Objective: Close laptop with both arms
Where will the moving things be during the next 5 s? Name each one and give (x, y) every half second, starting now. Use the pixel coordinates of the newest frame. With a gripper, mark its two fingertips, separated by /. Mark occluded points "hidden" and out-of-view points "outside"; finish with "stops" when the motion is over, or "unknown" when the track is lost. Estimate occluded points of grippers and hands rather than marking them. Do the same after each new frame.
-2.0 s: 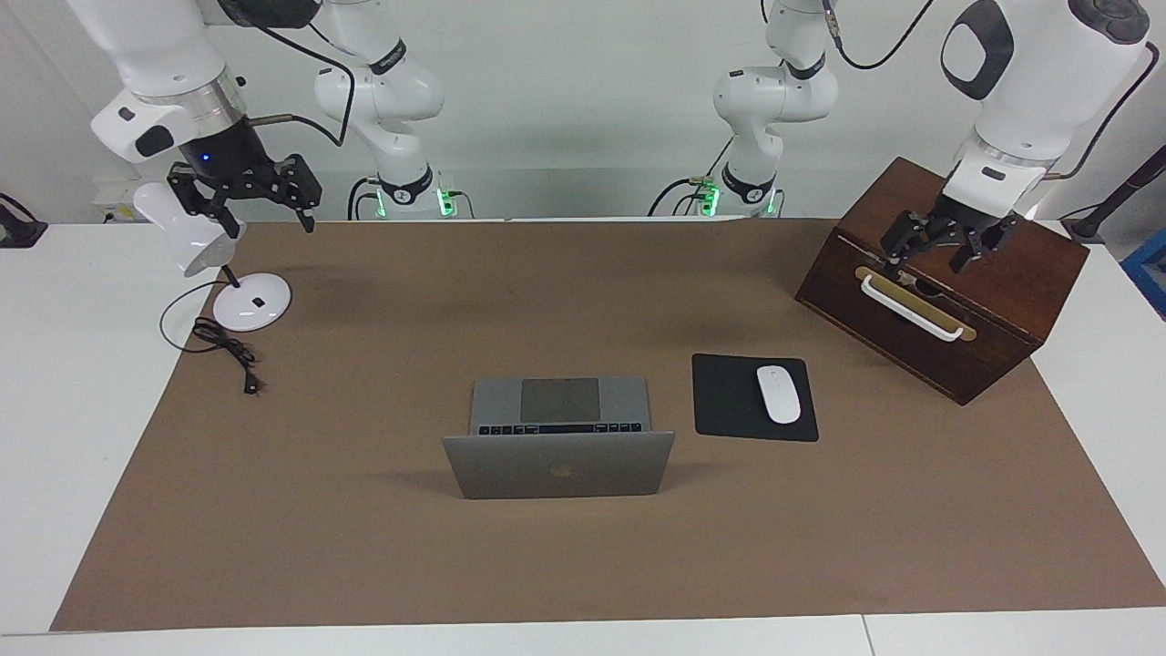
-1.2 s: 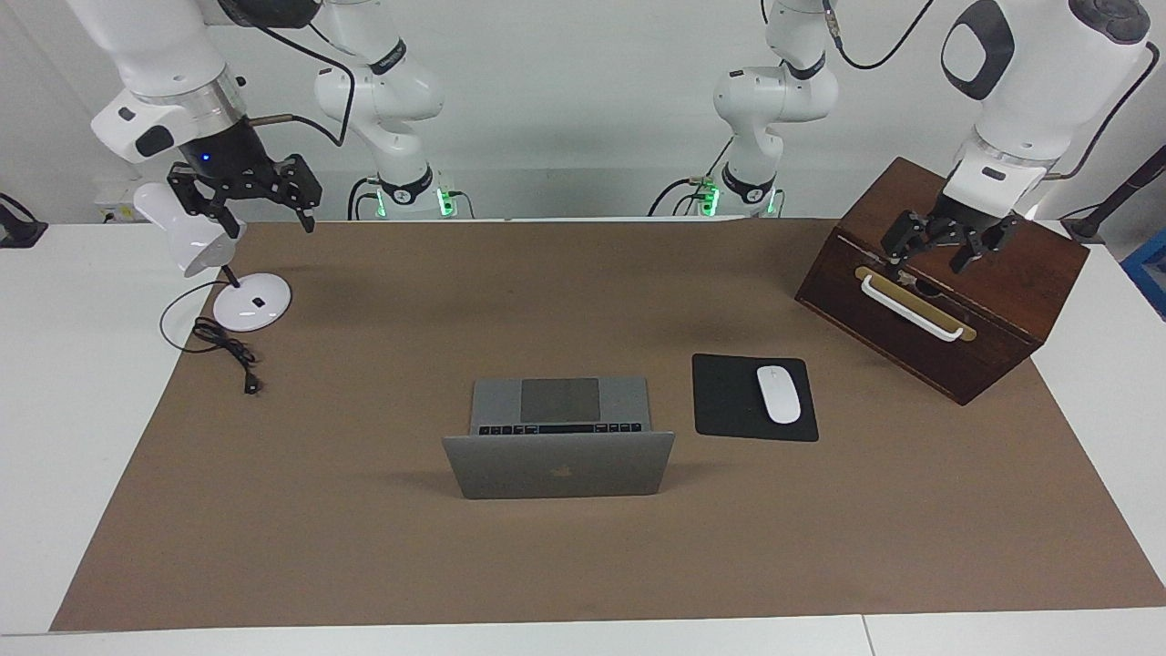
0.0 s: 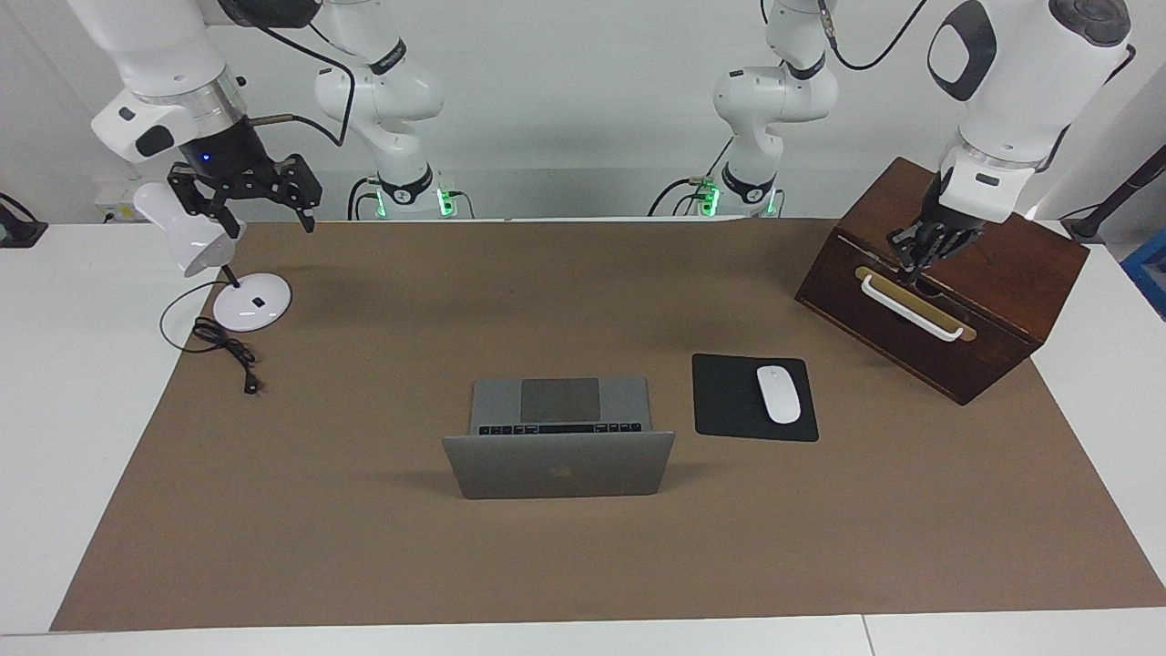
robot's left gripper: (908, 277)/(909, 277) (870, 290)/(870, 289) (808, 299)/(809, 299) (782, 306)/(782, 306) (746, 317)/(746, 316) (726, 323)/(726, 323) (731, 346)/(731, 346) (694, 352)/(693, 351) (677, 360)/(677, 360) (649, 365)/(648, 365) (642, 374)/(641, 374)
robot's right gripper: (238, 233)/(308, 228) (238, 233)/(308, 228) (238, 233)/(308, 228) (265, 239)/(290, 237) (277, 239)/(278, 239) (275, 253)/(276, 253) (330, 288)/(331, 288) (377, 321)/(378, 321) (431, 348)/(432, 347) (468, 387)/(469, 387) (493, 424)/(493, 424)

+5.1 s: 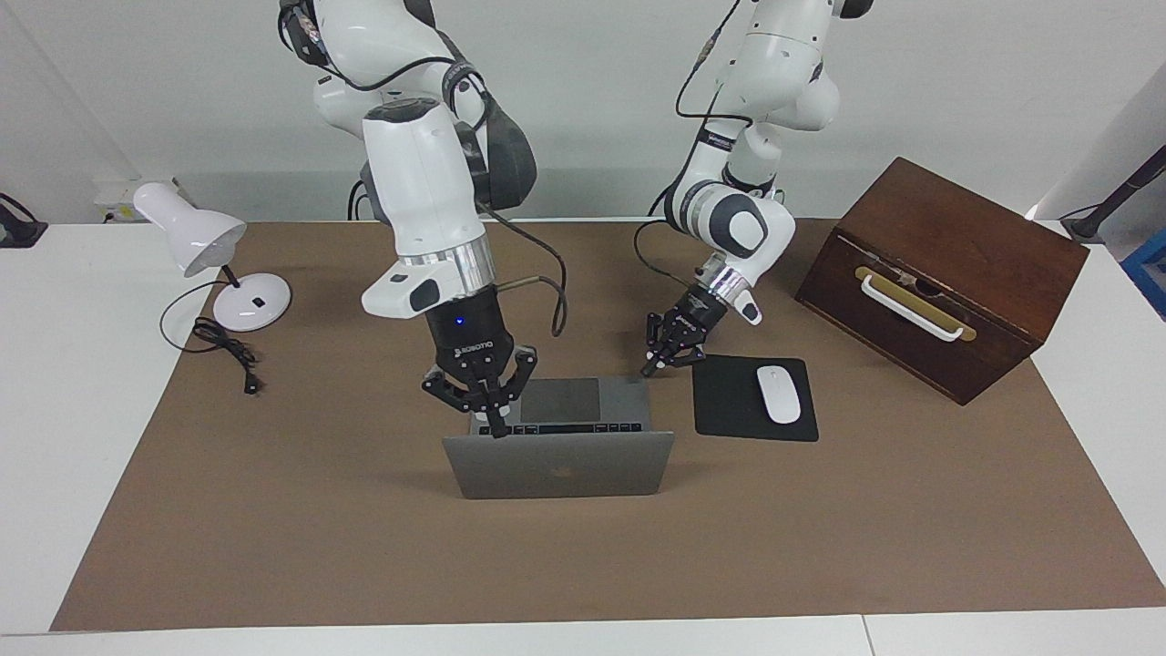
robot's right gripper: (498, 434)/(498, 434) (527, 472)/(528, 472) (537, 492)/(537, 492) (545, 492)/(545, 492) (546, 497)/(547, 496) (556, 486)/(557, 486) (556, 478)/(556, 478) (556, 471)/(557, 470) (554, 466)/(555, 466) (551, 458)/(552, 458) (551, 449)/(552, 449)

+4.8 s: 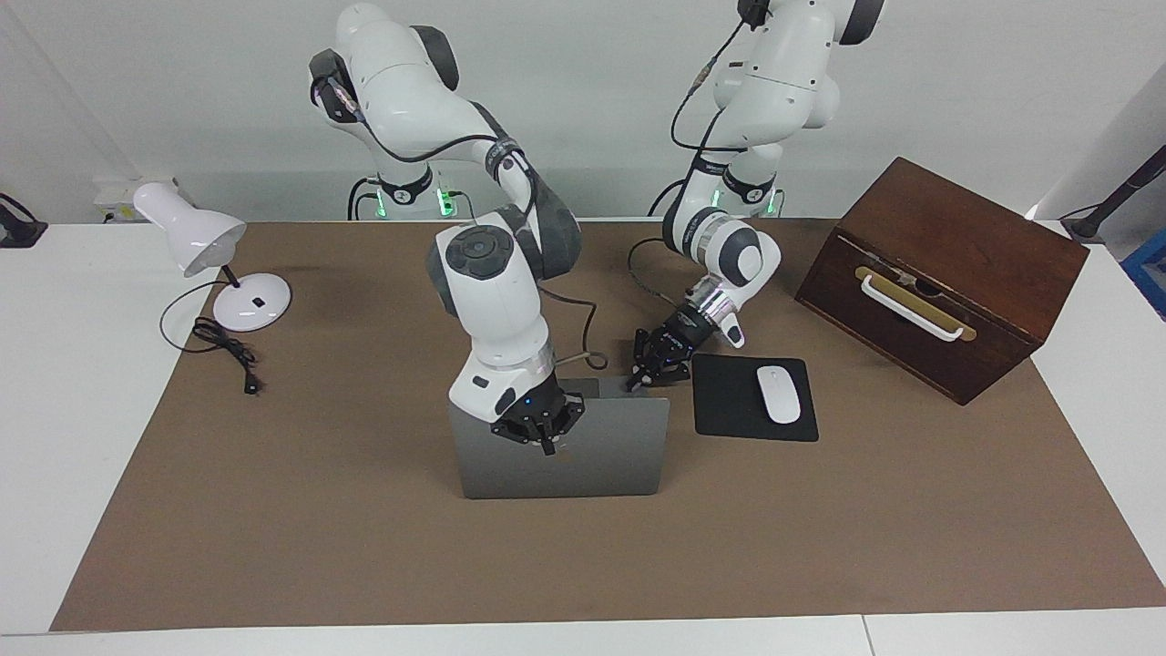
robot's right gripper: (548, 452)/(549, 451) (553, 446)/(554, 446) (551, 438)/(552, 438) (549, 435)/(550, 435) (546, 433)/(547, 433) (540, 429)/(541, 429) (537, 426)/(538, 426) (536, 425)/(537, 425) (536, 424)/(536, 424) (535, 423)/(536, 423) (526, 423)/(527, 423)

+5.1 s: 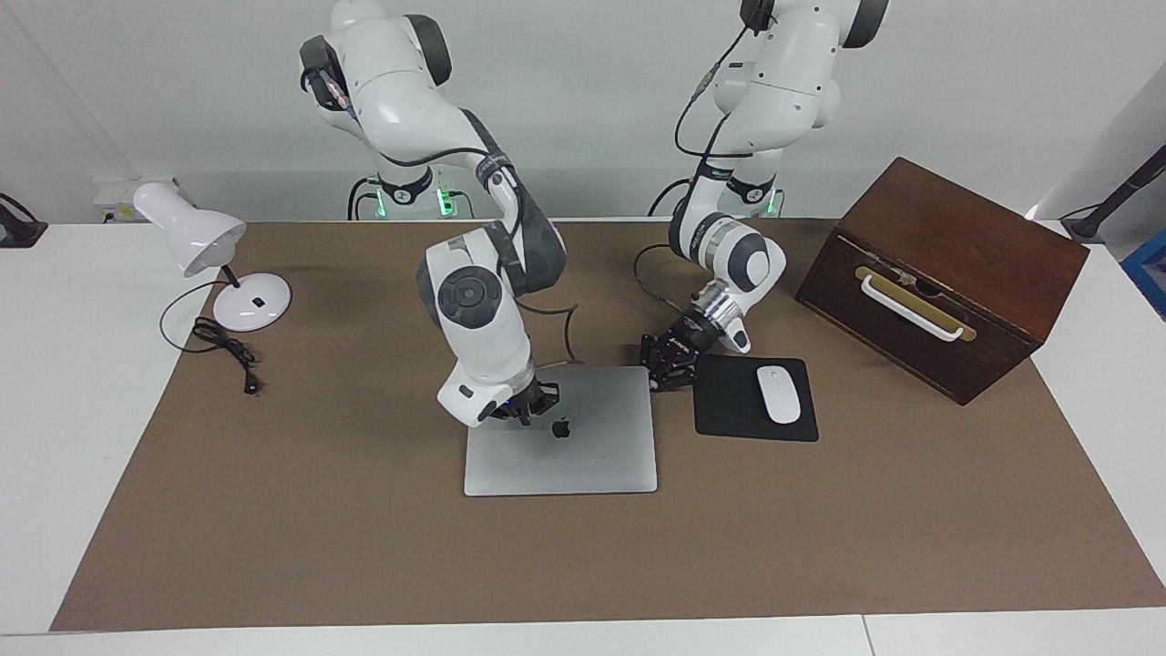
robot's left gripper: (639, 397)/(638, 396) (646, 401)/(646, 400) (655, 404)/(654, 404) (664, 409)/(663, 409) (678, 416)/(677, 416) (693, 423)/(692, 423) (700, 428)/(699, 427) (704, 438)/(704, 438) (747, 448)/(747, 448) (821, 440)/(821, 439) (881, 393)/(881, 393)
robot's right gripper: (525, 422)/(526, 422) (500, 415)/(501, 415) (459, 411)/(460, 411) (405, 389)/(406, 389) (362, 369)/(362, 368) (339, 334)/(340, 334) (310, 298)/(310, 298) (287, 256)/(288, 256) (280, 233)/(286, 232) (253, 242)/(318, 235) (249, 254)/(323, 247)

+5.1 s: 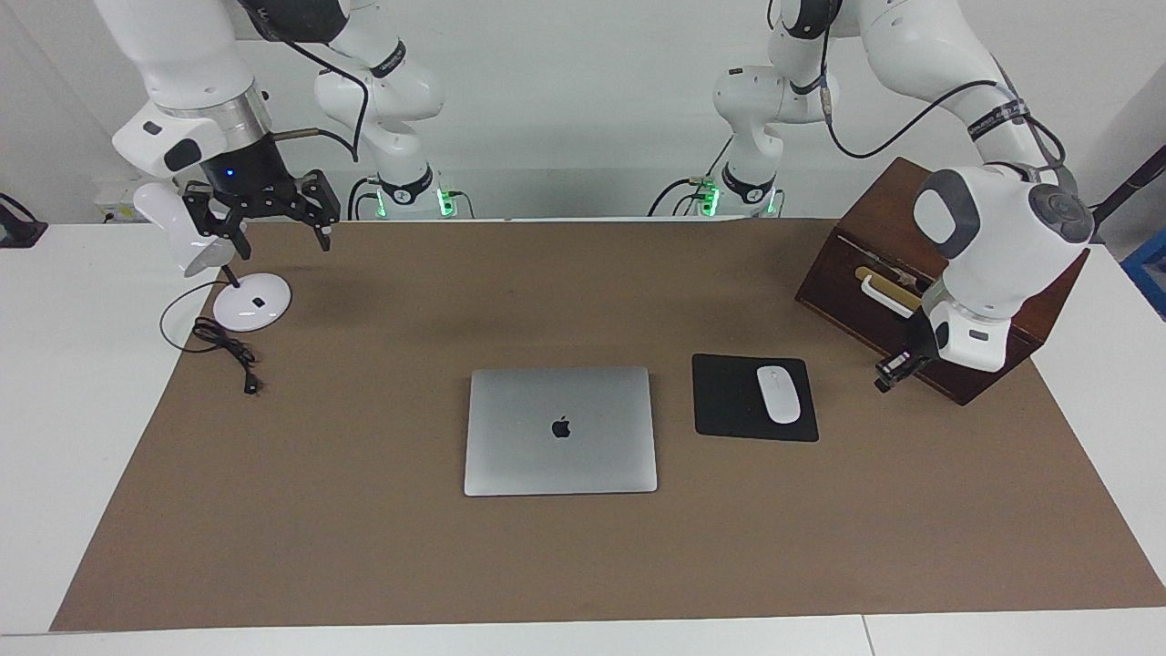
robot's left gripper: (885, 386)/(885, 385) (893, 306)/(893, 306) (915, 253)/(917, 253) (907, 262)/(940, 248) (896, 275)/(943, 259) (888, 265)/(941, 255) (881, 263)/(934, 254) stops

